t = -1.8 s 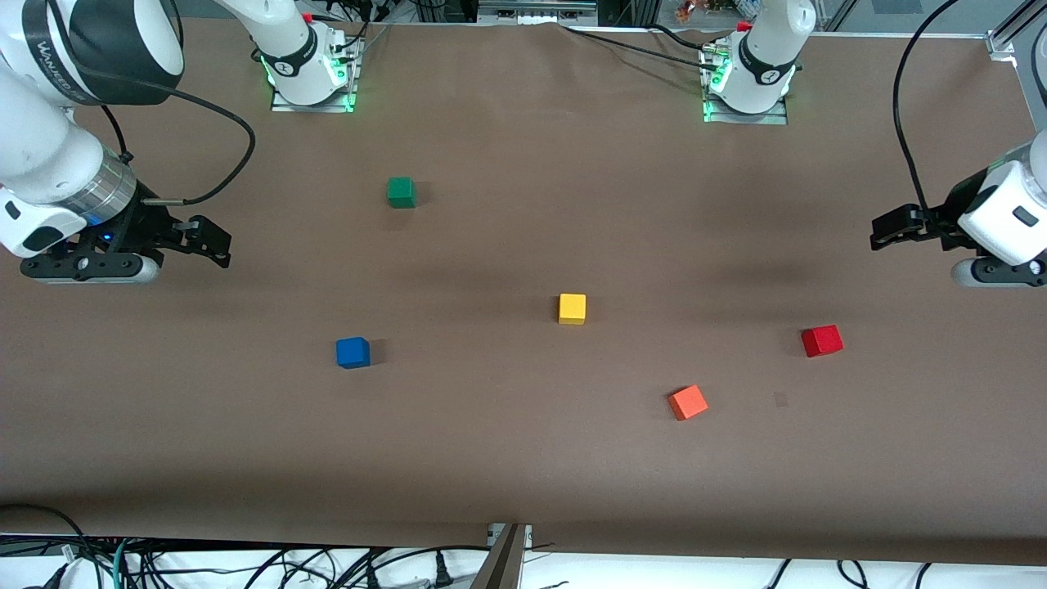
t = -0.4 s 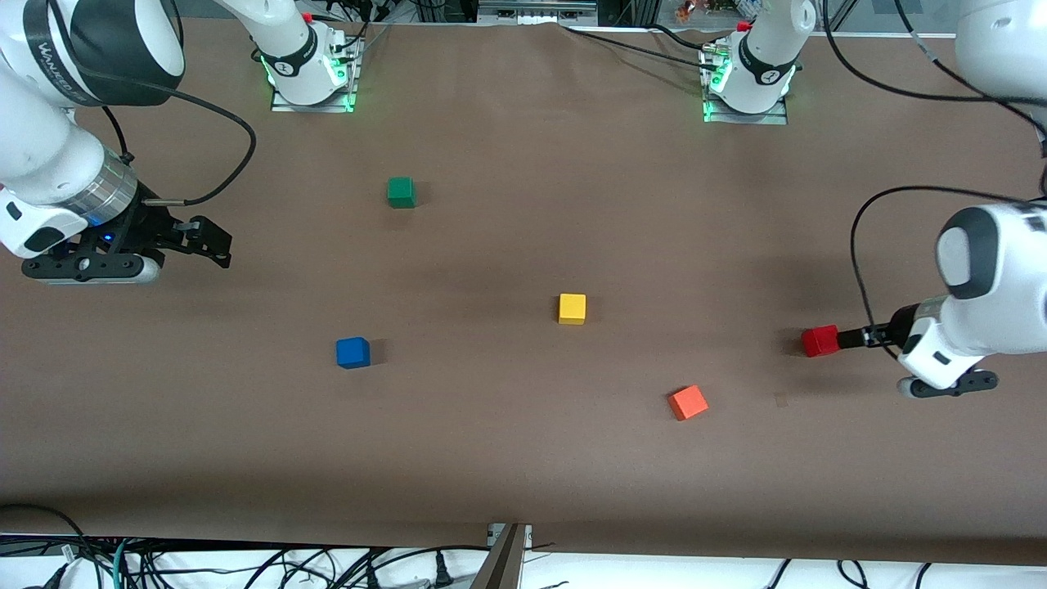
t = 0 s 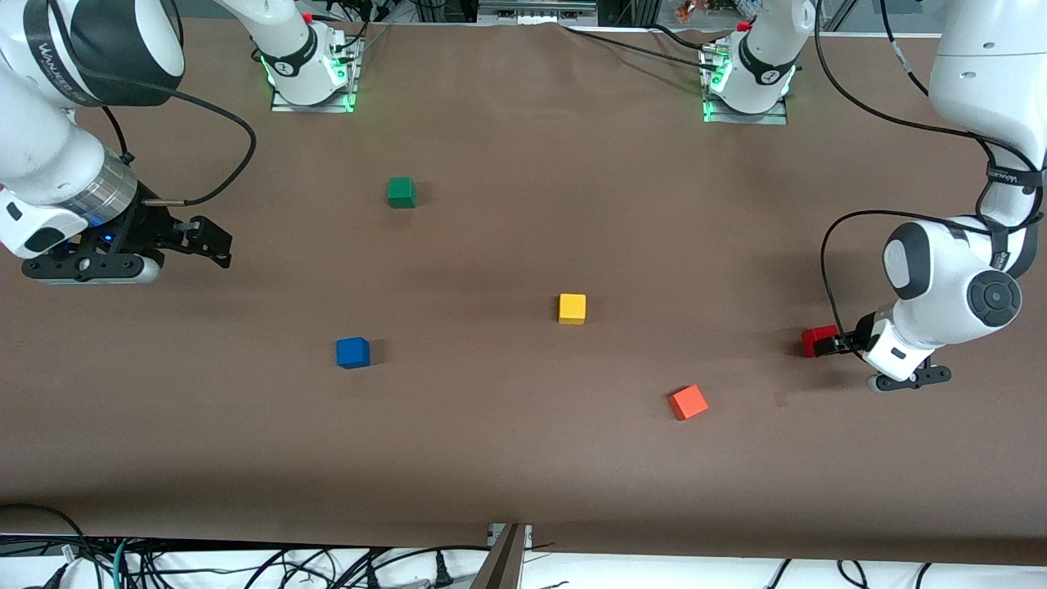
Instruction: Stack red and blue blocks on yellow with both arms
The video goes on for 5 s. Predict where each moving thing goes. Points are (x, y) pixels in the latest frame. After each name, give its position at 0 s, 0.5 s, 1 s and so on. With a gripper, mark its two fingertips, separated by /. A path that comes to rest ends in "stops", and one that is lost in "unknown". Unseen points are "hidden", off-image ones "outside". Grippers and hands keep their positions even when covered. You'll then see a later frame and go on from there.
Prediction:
red block: (821, 340) (821, 340) (821, 343) (732, 331) (641, 319) hidden (577, 300) (571, 298) (571, 298) hidden (571, 298)
robot's left gripper: (818, 353)/(860, 345) (809, 349)/(848, 342) (813, 350)/(837, 346) (760, 355)/(788, 354) (624, 314)/(652, 320) (580, 291)/(606, 297) (563, 297)/(588, 302) (558, 296)/(583, 301) (555, 300)/(584, 305) (584, 320)/(635, 324) (731, 339)/(790, 330)
robot's right gripper: (165, 263)/(225, 263) (165, 263)/(225, 263) (165, 263)/(226, 263) (166, 263)/(226, 263) (165, 263)/(226, 263) (165, 263)/(226, 263) (166, 263)/(226, 263) (166, 263)/(226, 263) (166, 263)/(226, 263) (167, 268)/(228, 267) (218, 297)/(275, 294)

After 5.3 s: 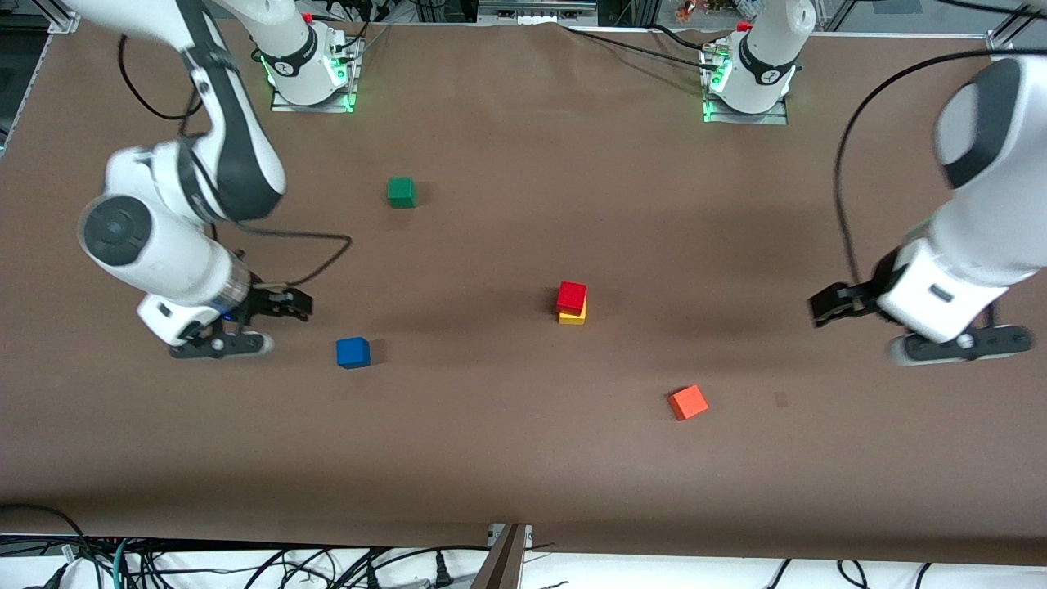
blue block: (352, 352) (352, 352) (352, 352) (367, 346) (383, 341) (399, 335) (462, 319) (525, 303) (567, 291) stops
robot's left gripper: (816, 320)/(881, 314) (906, 279)/(970, 275) (896, 260)/(957, 256) (890, 261)/(951, 257) (887, 261)/(948, 257) stops
robot's right gripper: (251, 319)/(303, 316) (311, 357)/(357, 346) (325, 368)/(368, 356) (335, 364)/(368, 355) (345, 360)/(370, 355) (388, 346)/(416, 345) (469, 305)/(498, 309) (527, 293)/(555, 299) (548, 292)/(575, 298) stops

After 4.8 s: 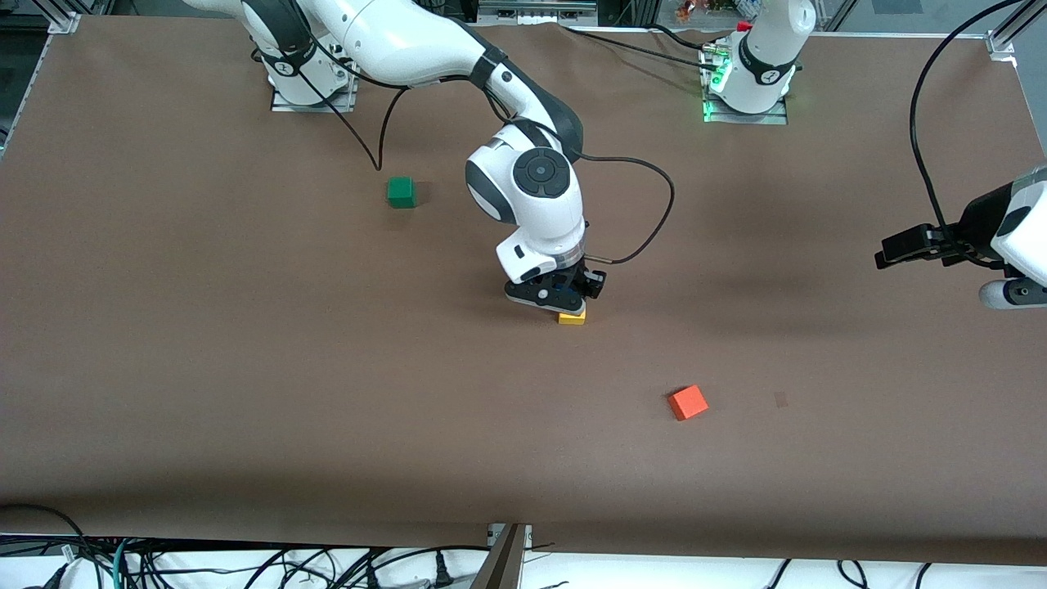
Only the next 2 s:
robot's right gripper: (555, 292)/(582, 299) (547, 289)/(591, 300) (492, 311)/(539, 331) (342, 304)/(395, 323) (182, 232)/(237, 237)

